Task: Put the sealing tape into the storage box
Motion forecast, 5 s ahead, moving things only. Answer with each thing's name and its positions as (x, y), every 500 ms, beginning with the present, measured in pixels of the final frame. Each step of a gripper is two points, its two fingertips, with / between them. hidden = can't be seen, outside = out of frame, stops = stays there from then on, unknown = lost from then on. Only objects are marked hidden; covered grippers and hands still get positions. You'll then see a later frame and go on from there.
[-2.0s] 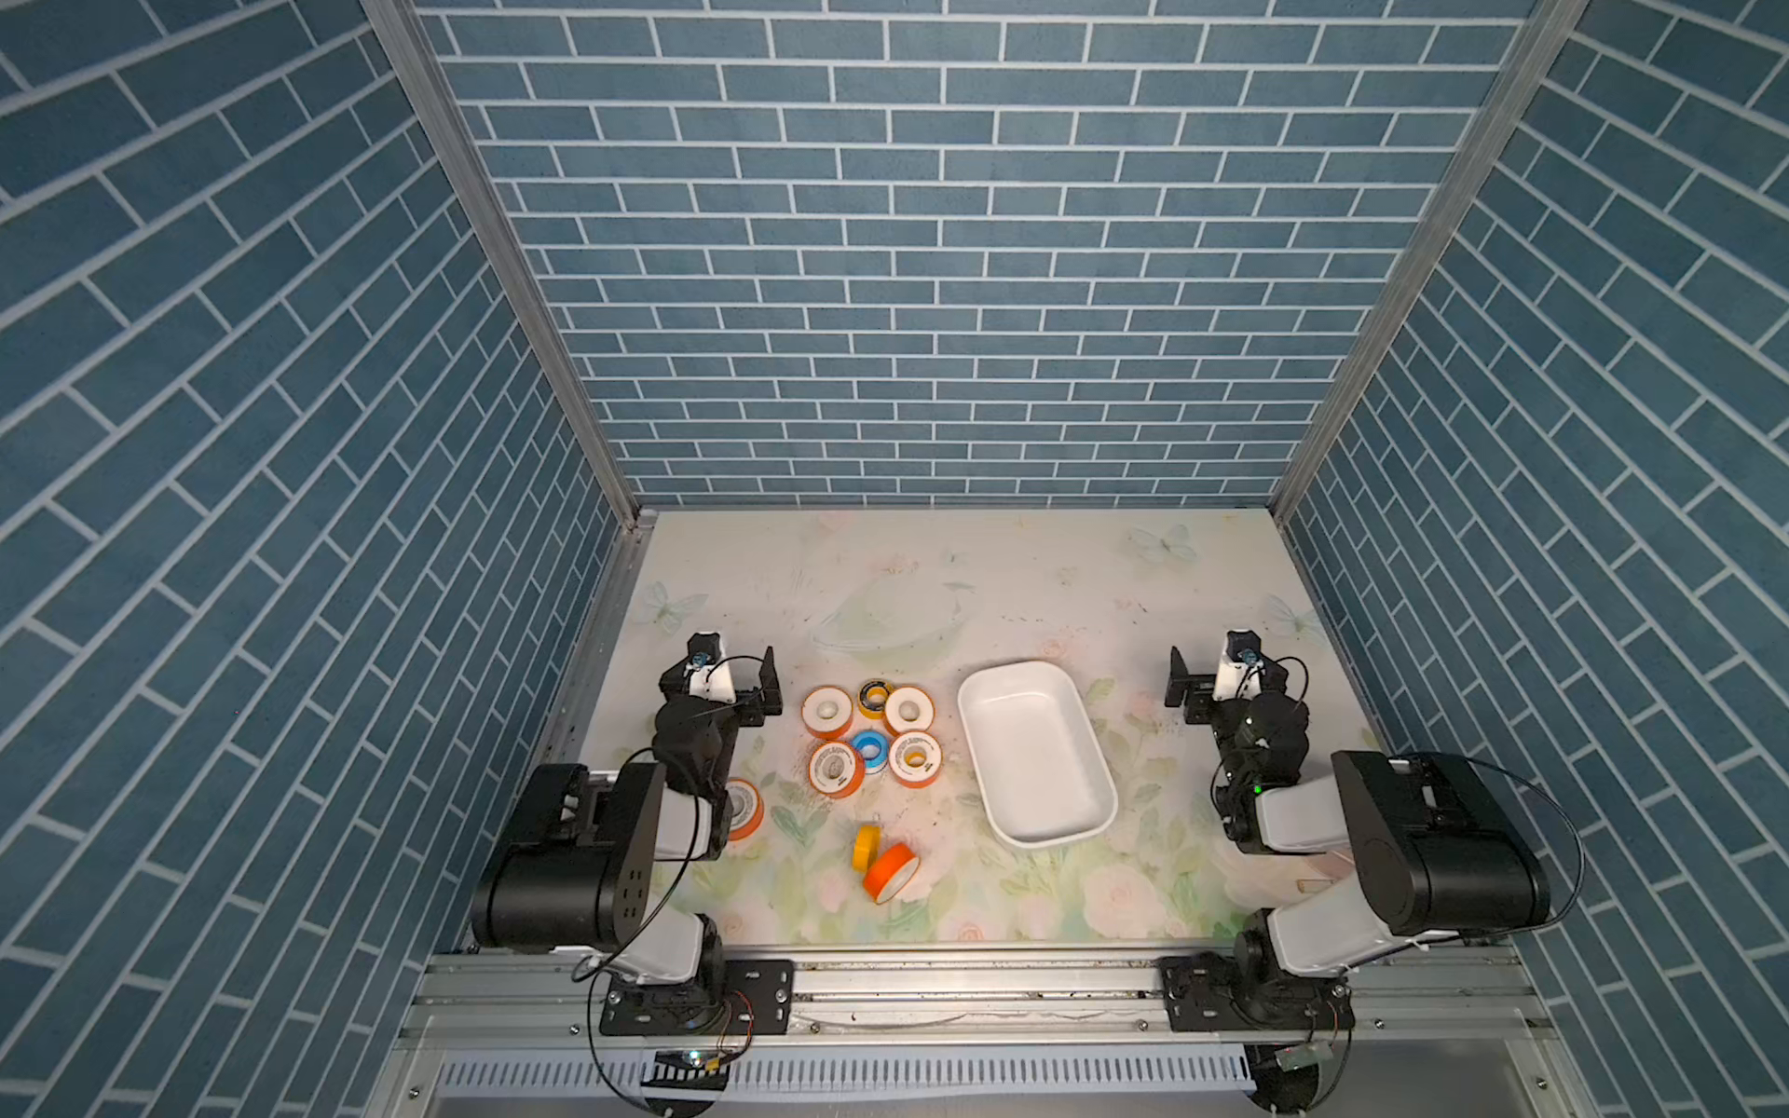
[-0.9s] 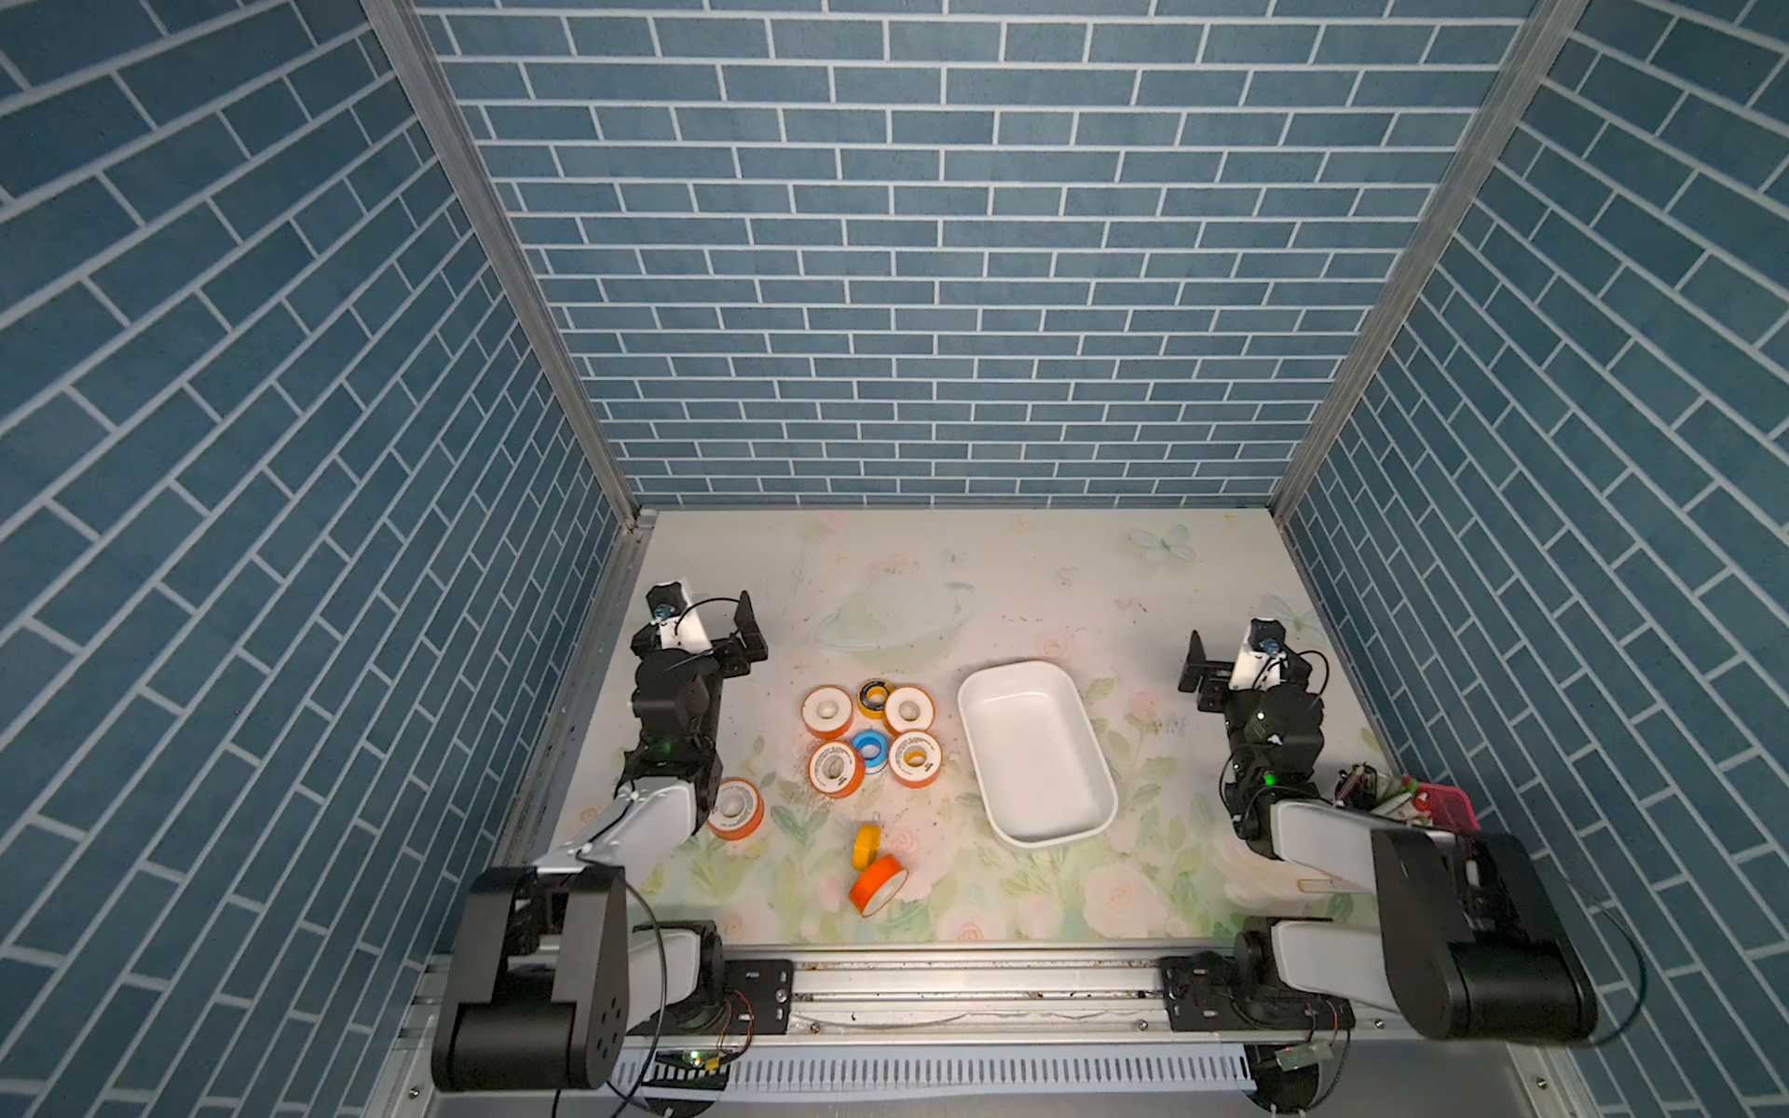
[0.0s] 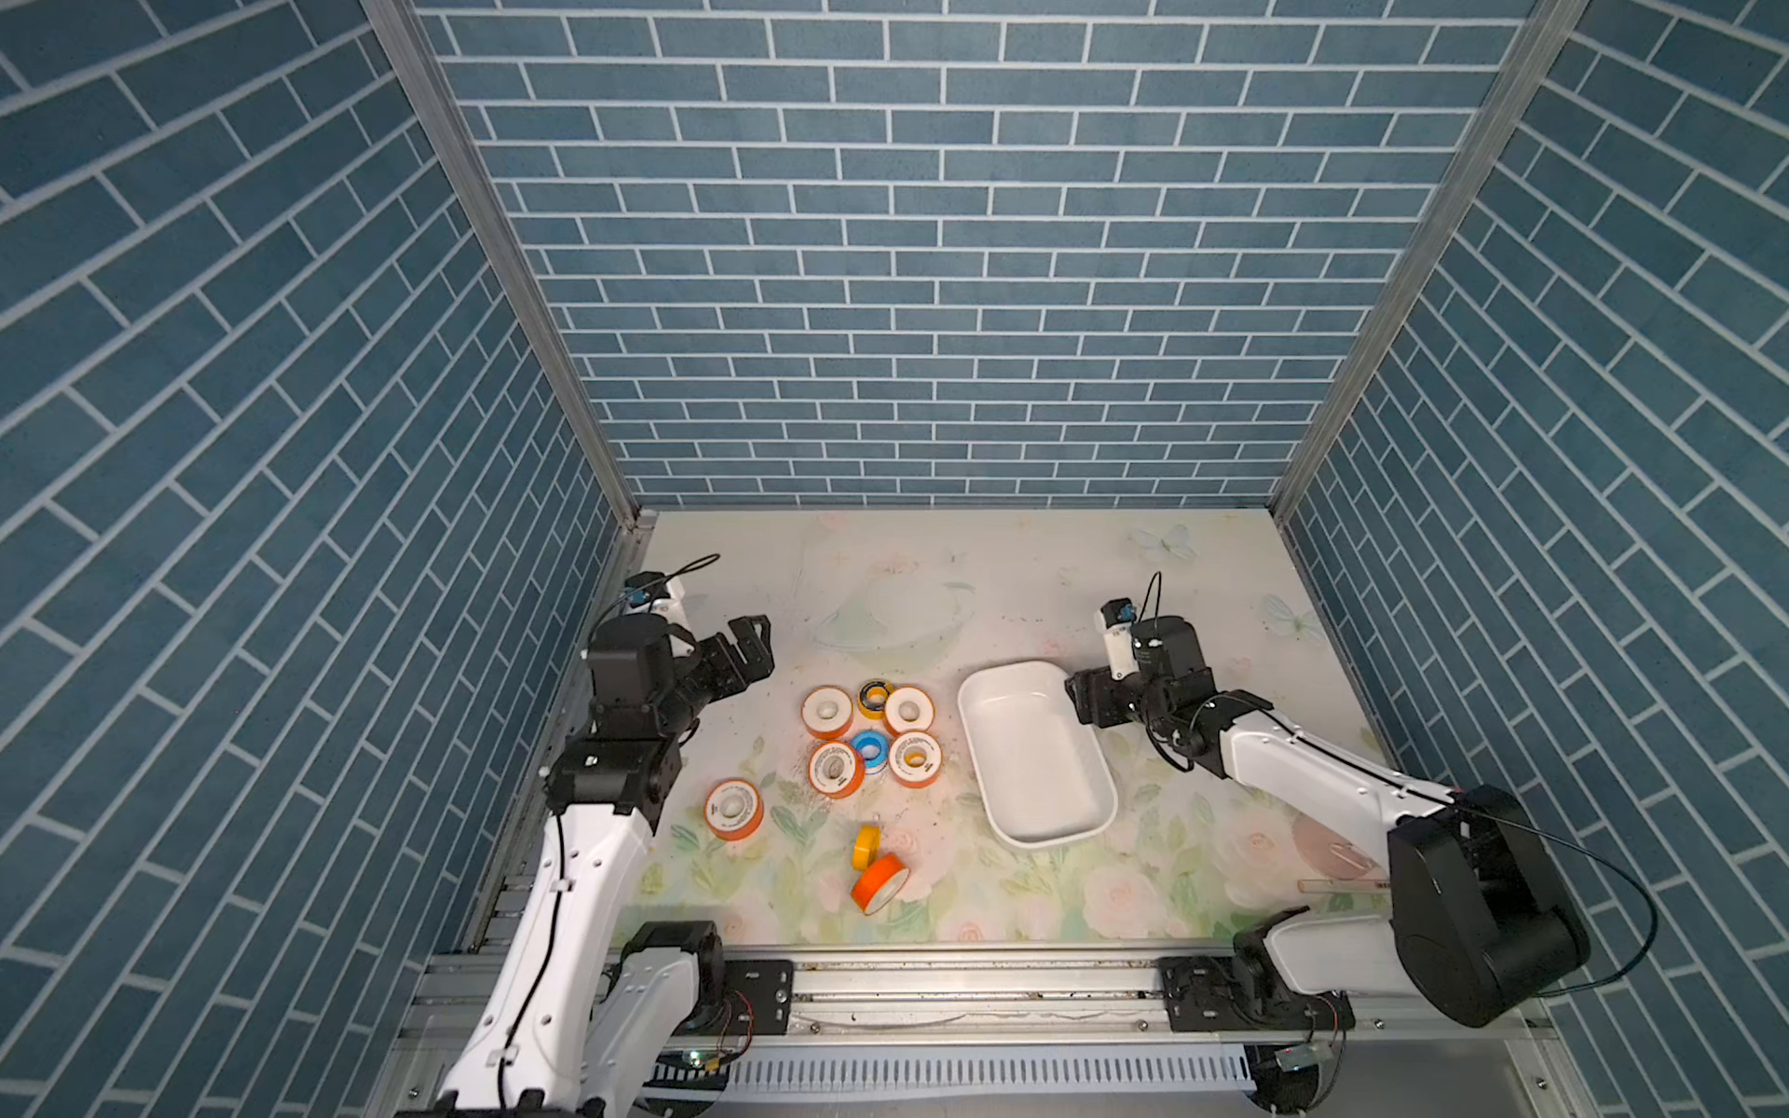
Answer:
robot's left gripper: (701, 645)/(767, 621) (688, 661)/(758, 638) (687, 662)/(757, 639) (687, 663)/(757, 640) (679, 666)/(750, 641) (661, 704)/(728, 663) (666, 786)/(723, 728) (697, 821)/(753, 765) (706, 822)/(760, 768) (714, 820)/(764, 774) (718, 819)/(763, 783)
robot's right gripper: (1066, 686)/(1111, 677) (1063, 714)/(1080, 711) (1061, 717)/(1068, 717) (1058, 717)/(1062, 718) (1046, 708)/(1075, 711) (1084, 679)/(1138, 680) (1078, 686)/(1132, 684) (1092, 679)/(1148, 678) stops

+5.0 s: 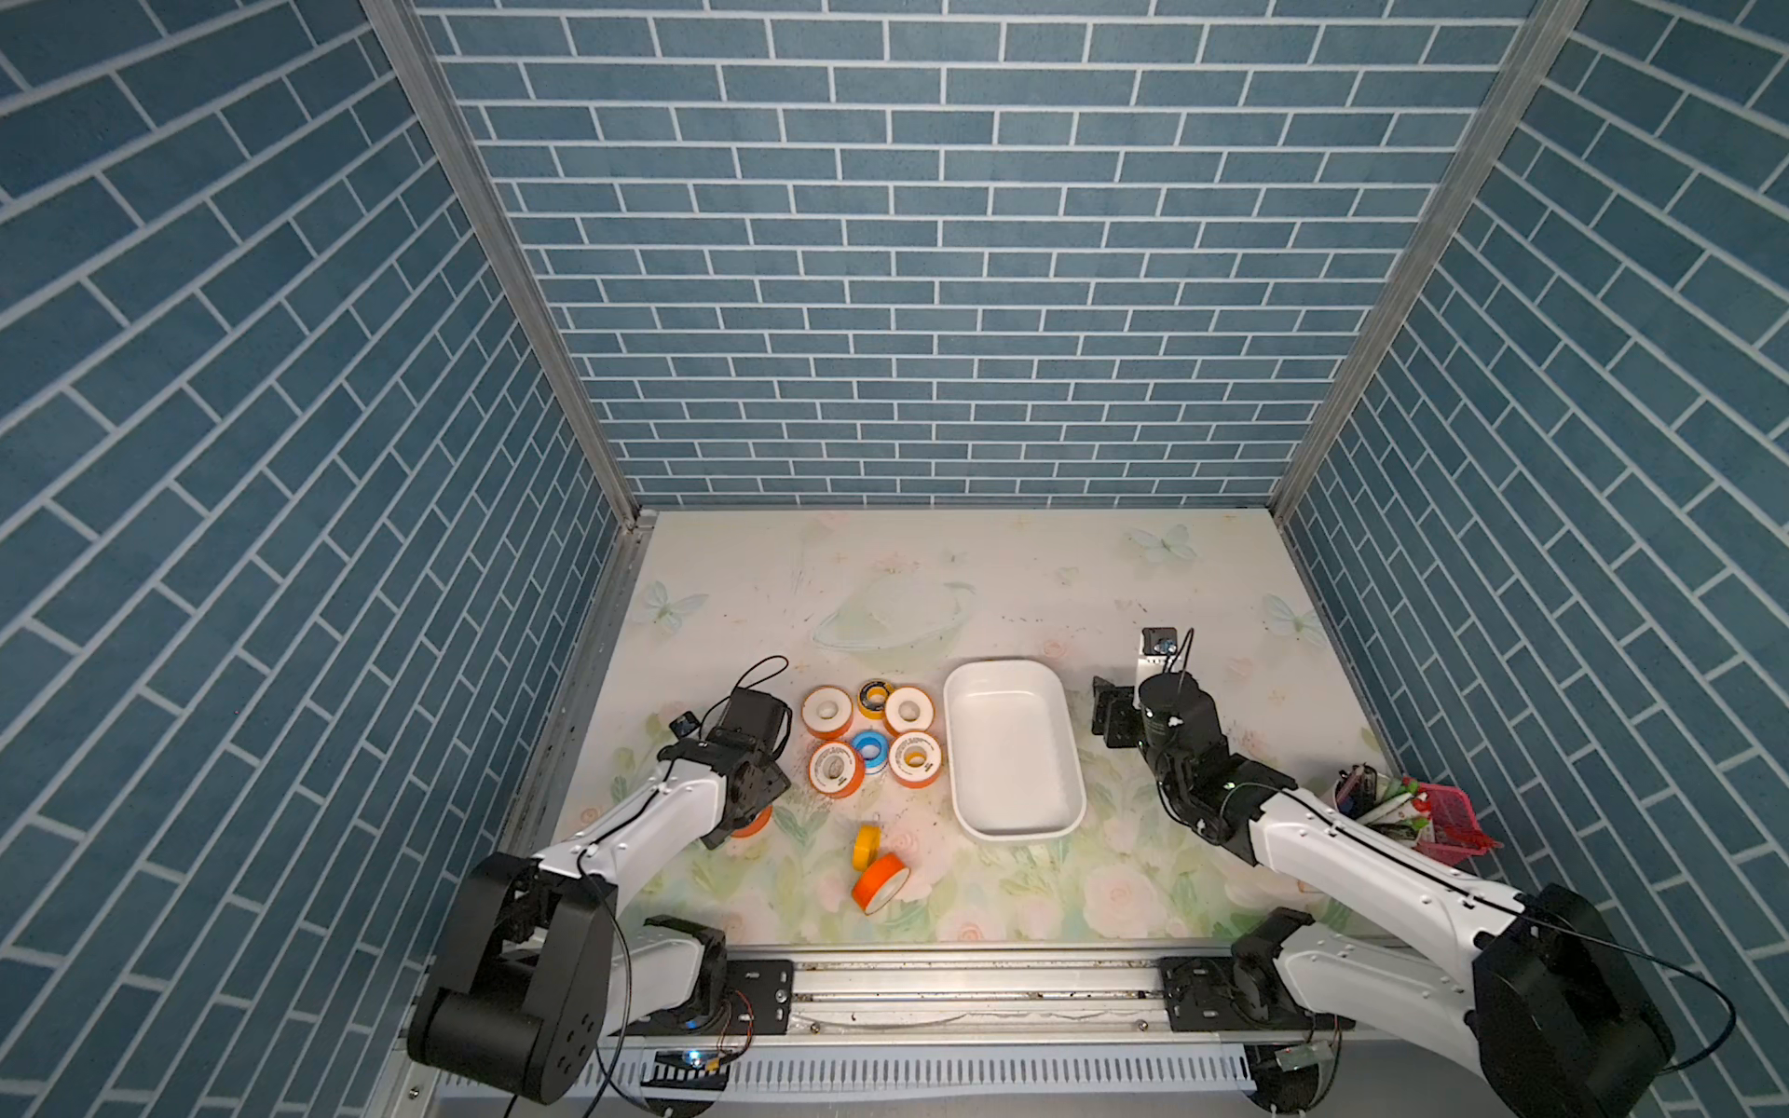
orange and white tape roll: (744, 808) (806, 758) (966, 700) (1013, 703) stops
robot's left gripper: (717, 819)/(762, 784) (740, 750)/(789, 719) (946, 666)/(1000, 660) (991, 697)/(1040, 699) (993, 693)/(1049, 696) (985, 686)/(1024, 690) (981, 728)/(986, 729) (998, 717)/(1006, 718) (947, 673)/(981, 678) (742, 695)/(818, 685) (729, 693)/(808, 681)
robot's right gripper: (1095, 681)/(1150, 681) (1100, 680)/(1155, 680) (1142, 683)/(1193, 693) (1140, 683)/(1191, 693) (1140, 683)/(1189, 693) (1139, 684)/(1188, 693) (1138, 684)/(1187, 693) (1136, 684)/(1186, 693) (1131, 682)/(1180, 691) (967, 624)/(1015, 604) (863, 689)/(909, 651)

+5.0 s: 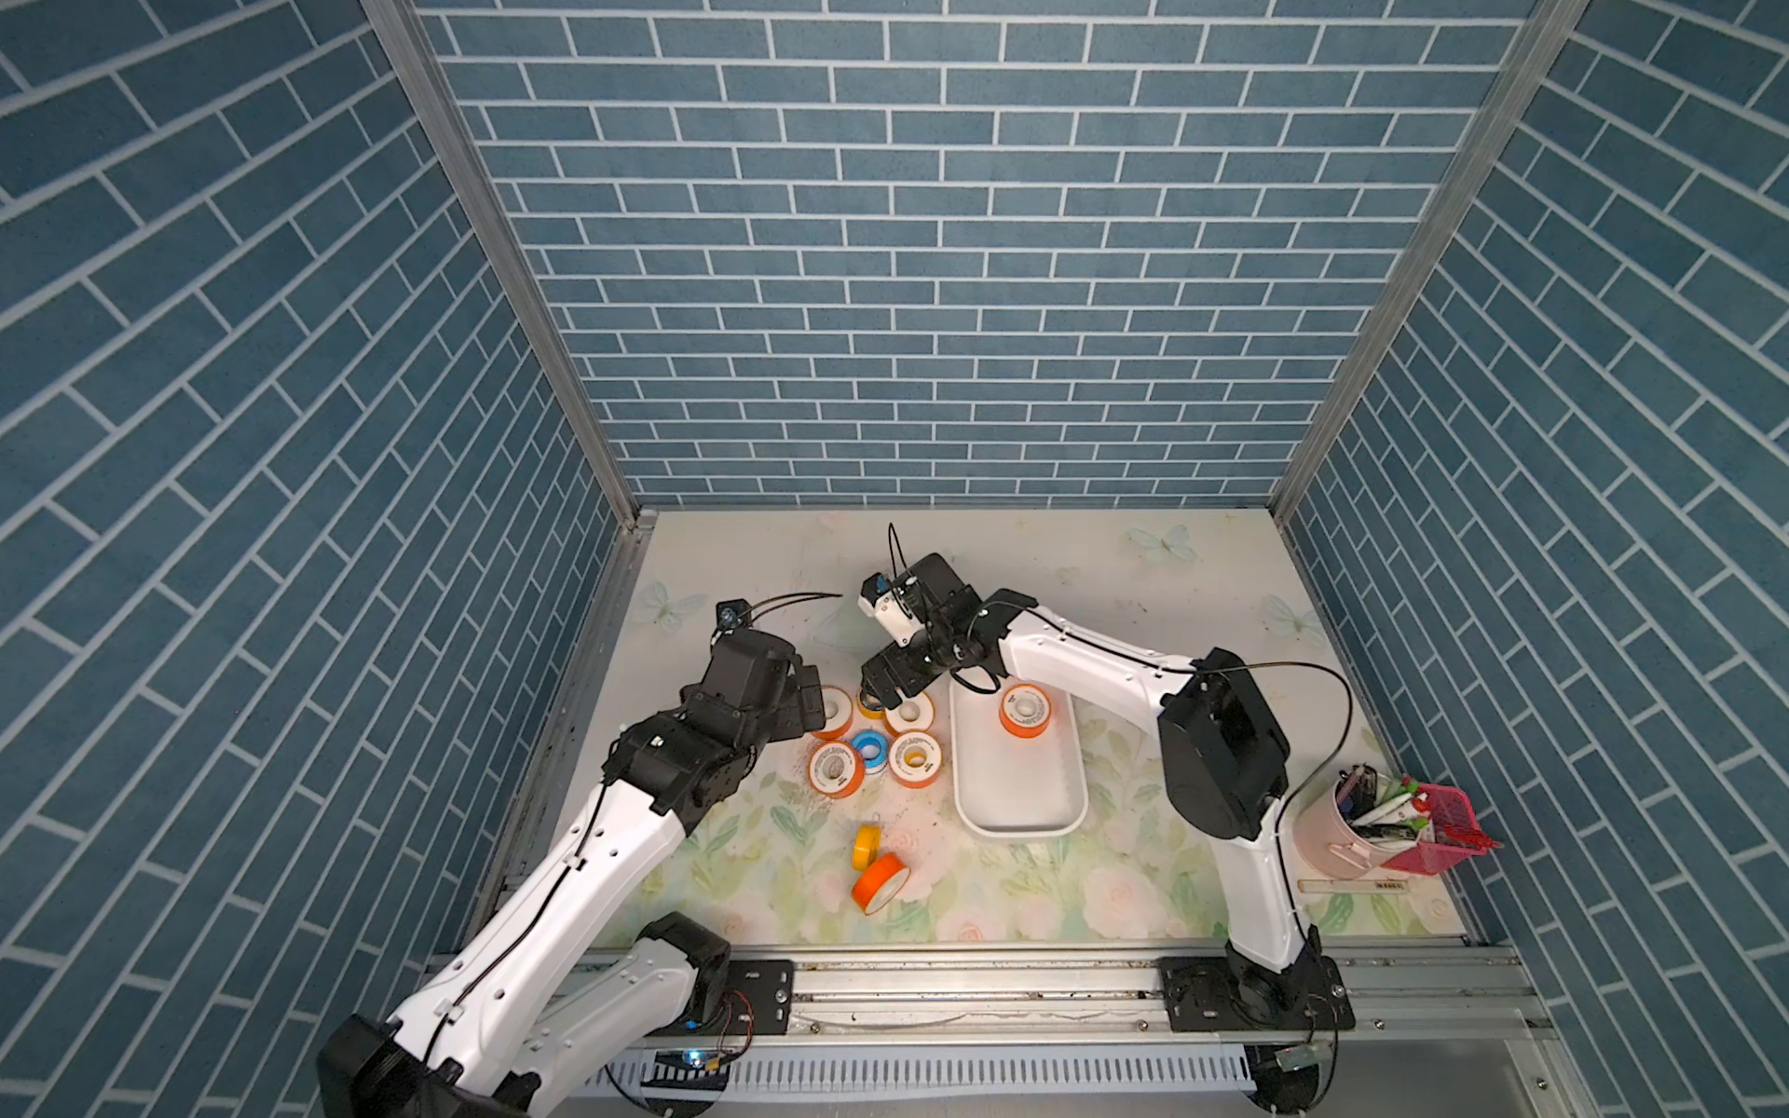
orange and white tape roll: (908, 710) (908, 710) (908, 710) (914, 710) (912, 703) (950, 685) (1003, 733) (1003, 758) stops
robot's right gripper: (863, 689)/(909, 651) (877, 718)/(919, 678) (882, 721)/(920, 682) (886, 729)/(922, 690) (888, 723)/(918, 690) (911, 684)/(946, 647) (996, 757)/(1033, 724) (986, 770)/(1022, 738) (980, 771)/(1020, 736) (1010, 755)/(1028, 742) (1036, 794)/(1039, 792)

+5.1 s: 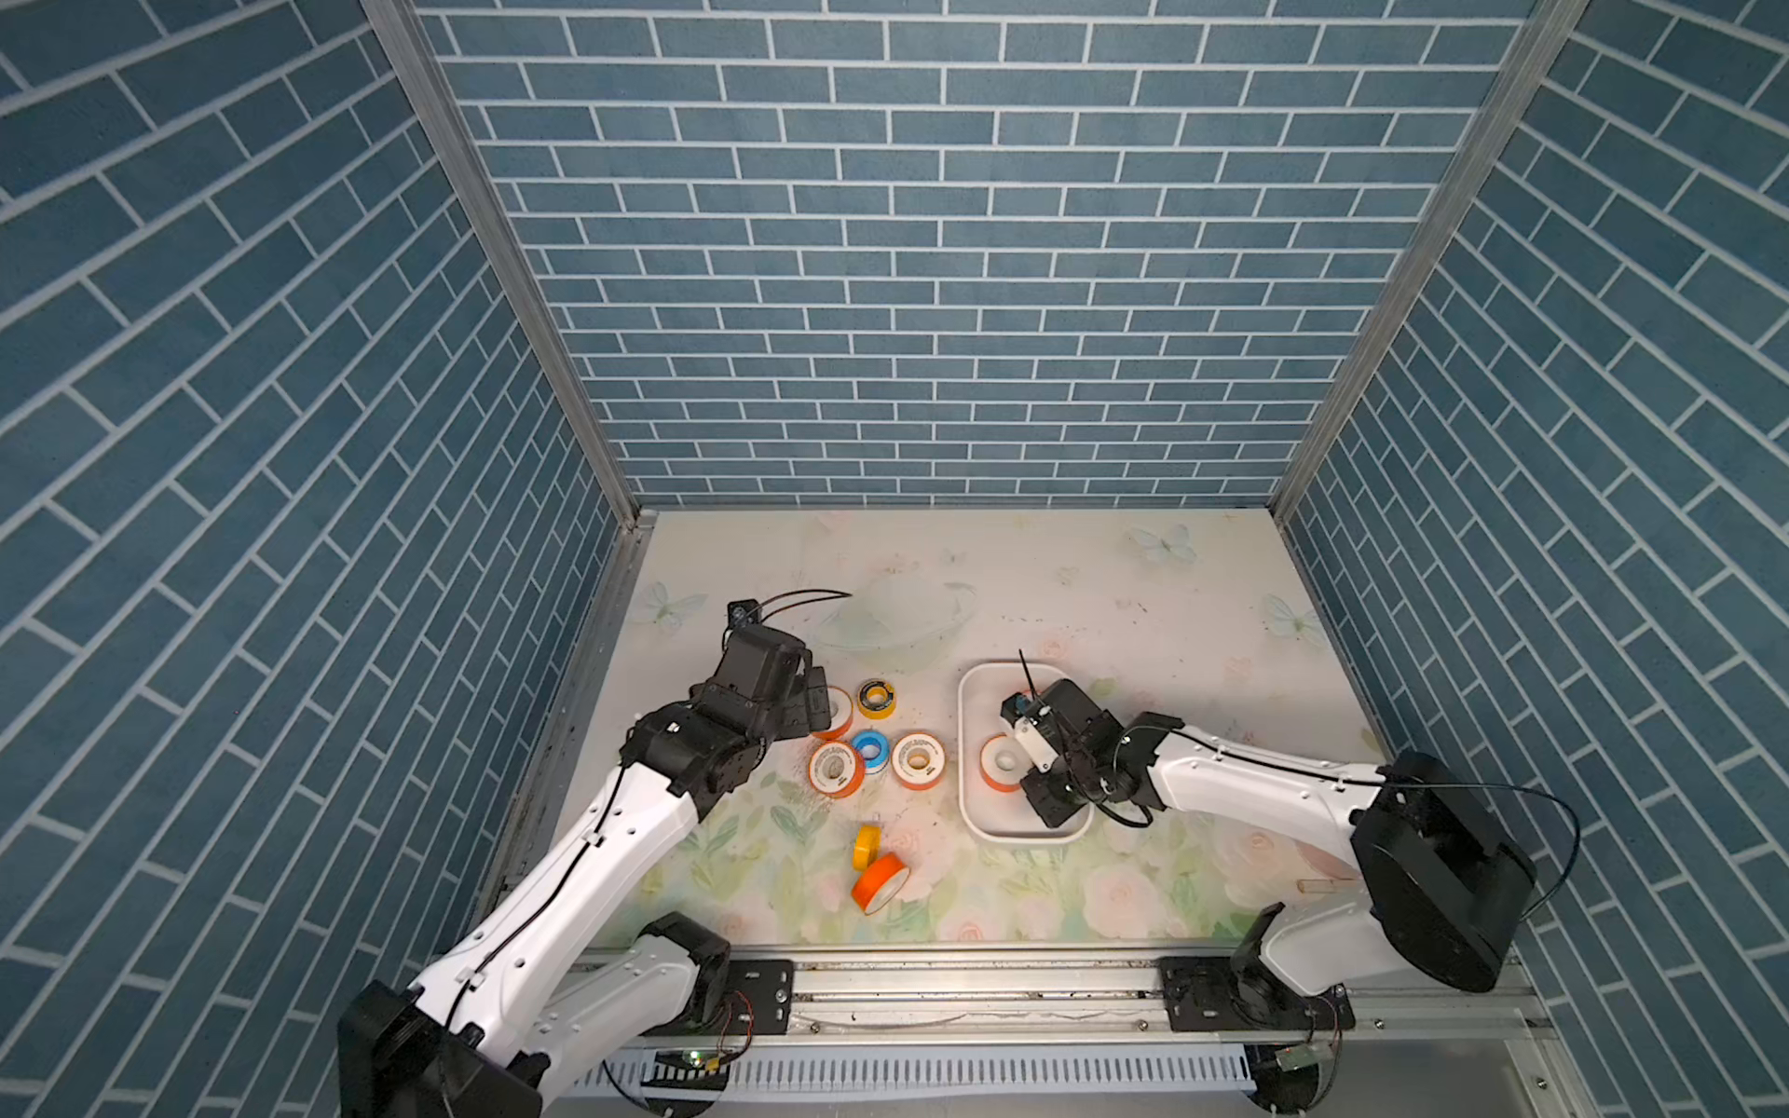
orange and white tape roll: (833, 769) (833, 769) (833, 769) (833, 769) (833, 769) (833, 769) (833, 769) (842, 760) (909, 738) (1026, 757) (1025, 788)
robot's left gripper: (734, 696)/(813, 685) (734, 696)/(813, 685) (733, 696)/(812, 685) (760, 710)/(834, 694) (791, 760)/(857, 739) (801, 770)/(865, 748) (809, 775)/(865, 755) (810, 771)/(858, 755) (904, 709)/(957, 706) (998, 744)/(1051, 757) (1002, 769)/(1055, 785)
robot's right gripper: (1032, 795)/(1035, 793) (1011, 785)/(1014, 783) (998, 767)/(1005, 762) (1070, 716)/(1107, 703) (1116, 710)/(1167, 705) stops

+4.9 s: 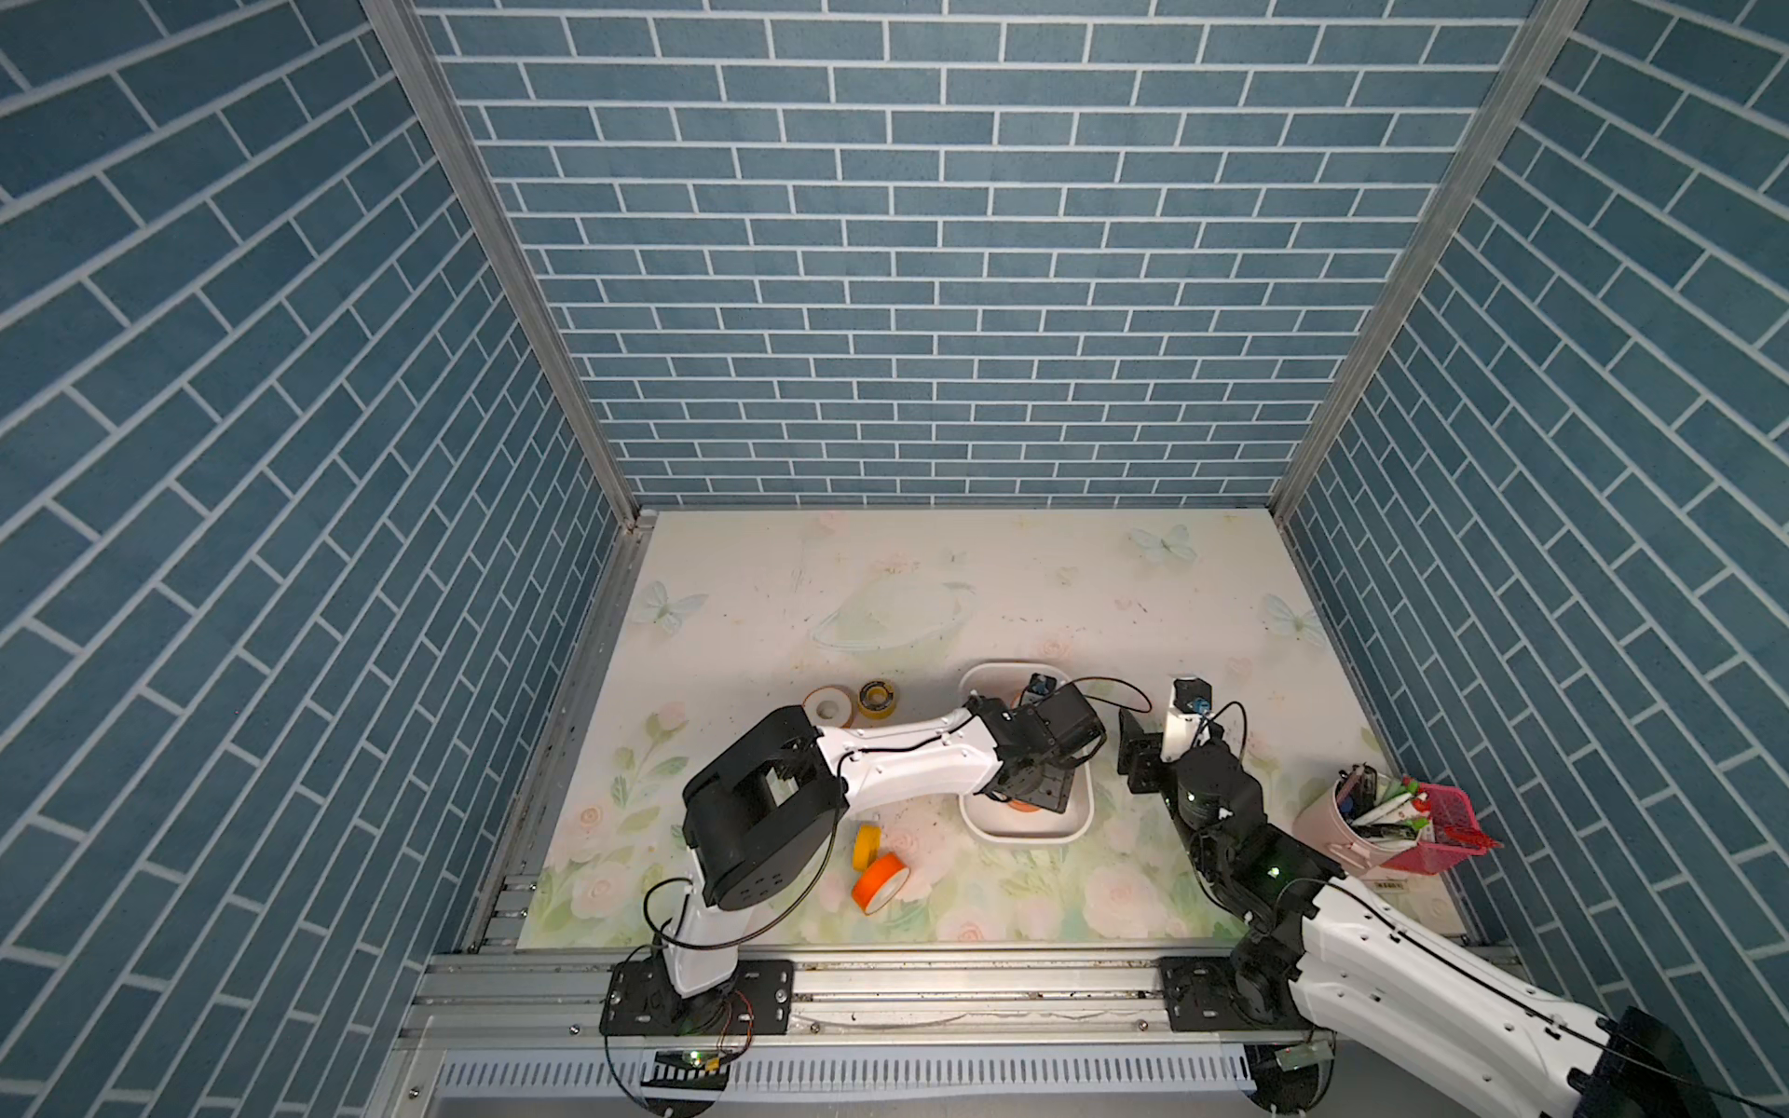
robot's left gripper: (1003, 769)/(1055, 784) (999, 770)/(1061, 788) (1006, 762)/(1009, 763) (985, 798)/(988, 799) (1006, 798)/(1009, 799) (1003, 779)/(1014, 784) (874, 702)/(914, 706) (693, 693)/(772, 670) stops
robot's right gripper: (1123, 710)/(1175, 708) (1123, 710)/(1175, 708) (1123, 710)/(1175, 709) (1123, 711)/(1175, 709) (1123, 712)/(1175, 710) (1122, 712)/(1174, 710) (1088, 694)/(1143, 685) (911, 651)/(959, 621) (794, 698)/(838, 653) (798, 728)/(839, 681) (805, 728)/(835, 691)

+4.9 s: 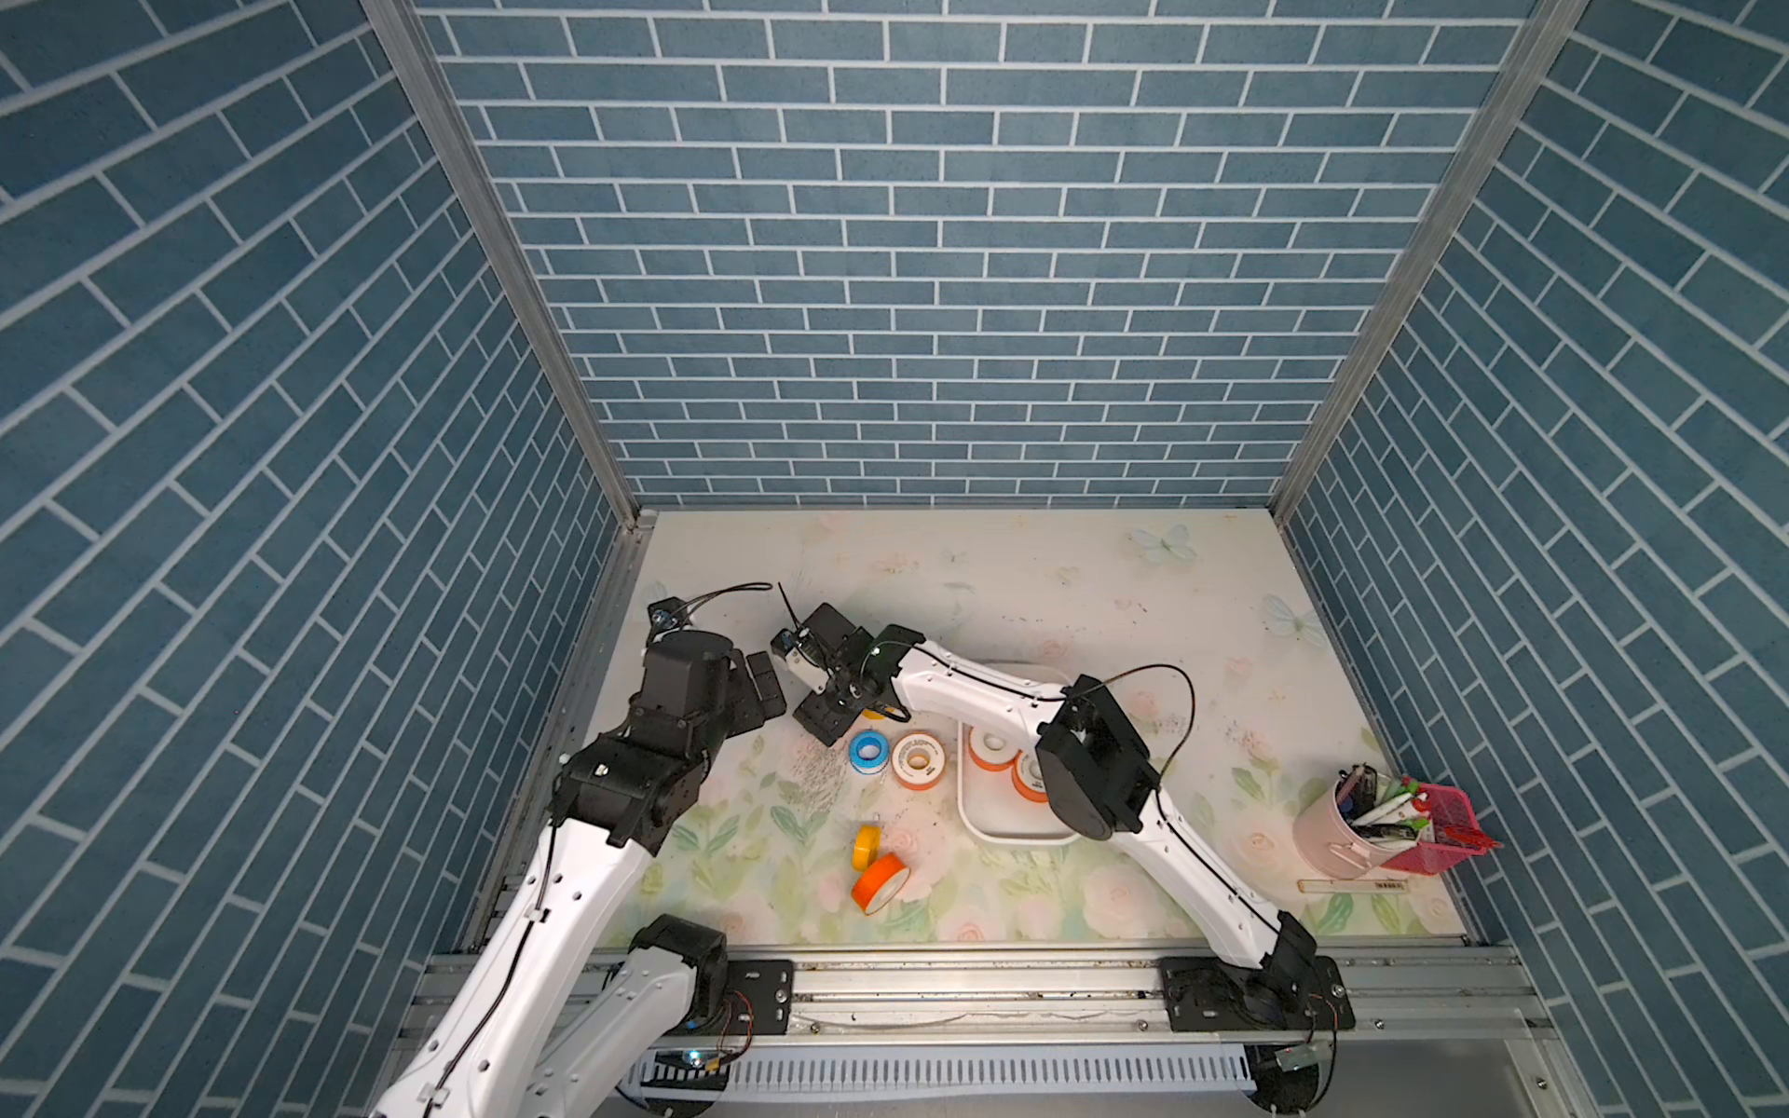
orange and white tape roll: (827, 713) (827, 693) (880, 671) (996, 750) (1008, 787) (1002, 799) stops
robot's left gripper: (686, 691)/(765, 665) (683, 691)/(763, 665) (683, 691)/(763, 665) (685, 692)/(764, 666) (685, 692)/(764, 666) (686, 692)/(765, 667) (686, 692)/(765, 667) (686, 692)/(765, 667) (696, 692)/(774, 668) (802, 704)/(875, 701) (874, 738)/(944, 753)
robot's right gripper: (805, 729)/(836, 691) (805, 724)/(836, 687) (845, 672)/(883, 633) (983, 758)/(1022, 723) (980, 799)/(1012, 760) (975, 811)/(1006, 772) (974, 812)/(1004, 773) (972, 811)/(1008, 767) (1004, 751)/(1046, 716) (1093, 720)/(1153, 710) (1113, 712)/(1175, 709)

